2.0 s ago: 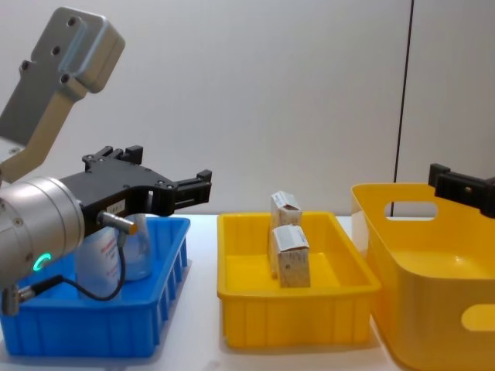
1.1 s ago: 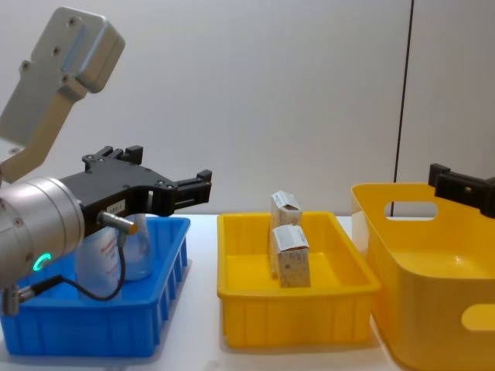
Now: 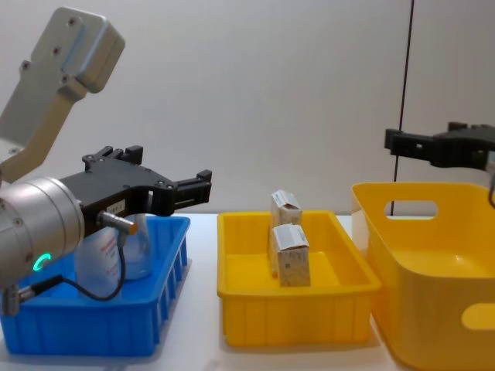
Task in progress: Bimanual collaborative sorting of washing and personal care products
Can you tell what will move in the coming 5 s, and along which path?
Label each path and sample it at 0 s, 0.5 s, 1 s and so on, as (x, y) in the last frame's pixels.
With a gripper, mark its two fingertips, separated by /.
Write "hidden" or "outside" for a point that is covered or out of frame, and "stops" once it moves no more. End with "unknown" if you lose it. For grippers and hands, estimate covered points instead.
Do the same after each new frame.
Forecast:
small white carton: (292, 267) (292, 267) (292, 267) (292, 267) (292, 267) (292, 267) (292, 267) (291, 267) (286, 265) (294, 251) (302, 226)
shallow yellow tray: (295, 278) (295, 278) (295, 278) (295, 278) (295, 278) (295, 278) (295, 278) (295, 278) (297, 278) (305, 279) (311, 279)
deep yellow basket with handles: (446, 272) (446, 272) (446, 272) (446, 272) (446, 272) (446, 272) (446, 272) (446, 272) (448, 272) (454, 272) (459, 272)
right gripper: (391, 139)/(454, 132) (348, 136)/(410, 133) (320, 148)/(377, 147) (295, 164)/(352, 161) (277, 185)/(332, 179) (274, 204)/(325, 197) (266, 220)/(317, 213) (261, 232)/(305, 224) (266, 233)/(289, 226) (275, 212)/(297, 207) (285, 182)/(305, 178)

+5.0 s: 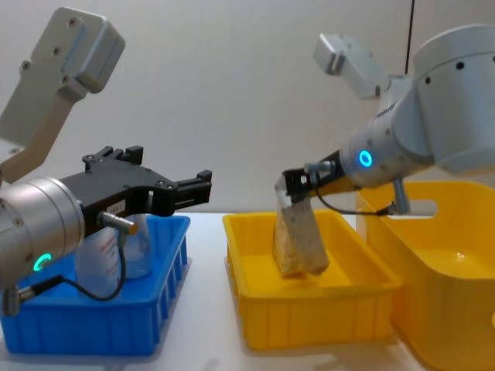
small white carton: (302, 226) (313, 145) (370, 77) (437, 93) hidden hidden hidden hidden hidden hidden hidden
right gripper: (285, 182)/(305, 178) (299, 109)/(317, 106) (355, 37)/(374, 36) (425, 41)/(446, 39) (454, 62)/(488, 60) (452, 67)/(493, 66) (451, 63)/(493, 62) (450, 63)/(493, 61) (444, 84)/(493, 81) (438, 105)/(493, 102) (432, 127)/(493, 122)

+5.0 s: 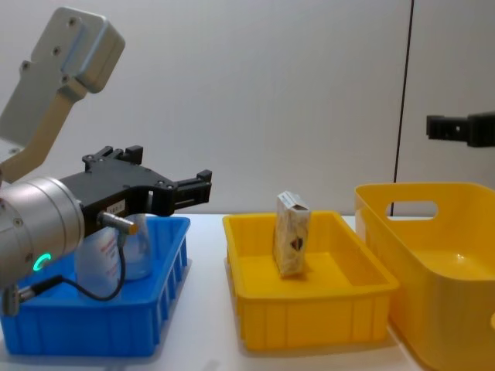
blue and white tube with red logo: (96, 241) (96, 241) (96, 241) (96, 241) (96, 241) (96, 241) (96, 241) (96, 241) (97, 240) (102, 237) (104, 216)
left gripper: (136, 155)/(205, 182) (136, 155)/(205, 182) (136, 155)/(205, 182) (127, 156)/(197, 181) (106, 159)/(177, 179) (84, 161)/(157, 178) (59, 178)/(133, 189) (55, 202)/(127, 205) (68, 220)/(131, 220) (86, 226)/(125, 227) (93, 201)/(120, 203)
right gripper: (432, 127)/(493, 122) (431, 154)/(493, 146) (433, 172)/(493, 163) stops

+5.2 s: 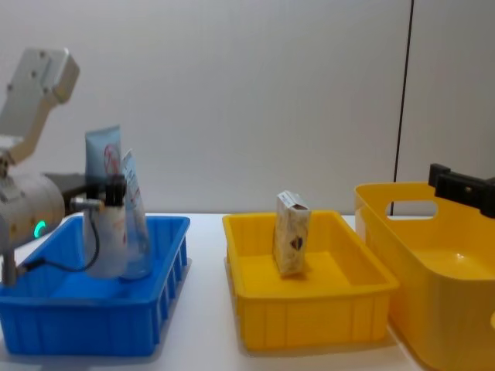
blue and white tube with red logo: (104, 202) (129, 142) (166, 94) (220, 79) (251, 77) (265, 76) stops
left gripper: (93, 185)/(119, 187) (118, 124)/(144, 125) (156, 77)/(181, 75) (212, 64)/(236, 60) (242, 62)/(267, 58) (256, 61)/(281, 56) (259, 60)/(283, 56) stops
right gripper: (435, 175)/(493, 166) (435, 175)/(493, 166) (435, 175)/(493, 166) (435, 175)/(493, 166) (416, 177)/(478, 164) (384, 181)/(449, 162) (344, 166)/(402, 144) (314, 146)/(369, 124) (295, 137)/(341, 119) (278, 132)/(315, 117) (262, 126)/(288, 116)

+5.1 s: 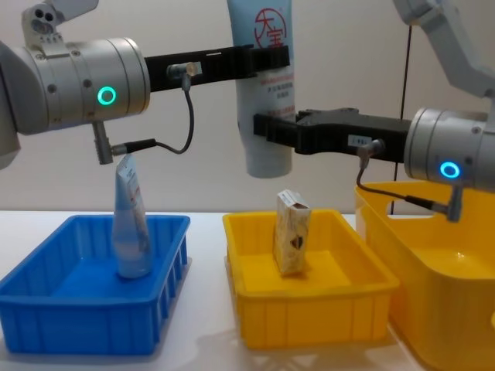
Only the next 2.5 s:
blue and white tube with red logo: (265, 76) (271, 77) (313, 80) (381, 85) (451, 104) (476, 259)
left gripper: (258, 61)/(285, 56) (243, 63)/(300, 53) (237, 63)/(305, 53) stops
right gripper: (258, 124)/(283, 116) (265, 124)/(280, 117) (306, 121)/(323, 116) (372, 121)/(390, 117) (441, 131)/(459, 127) outside

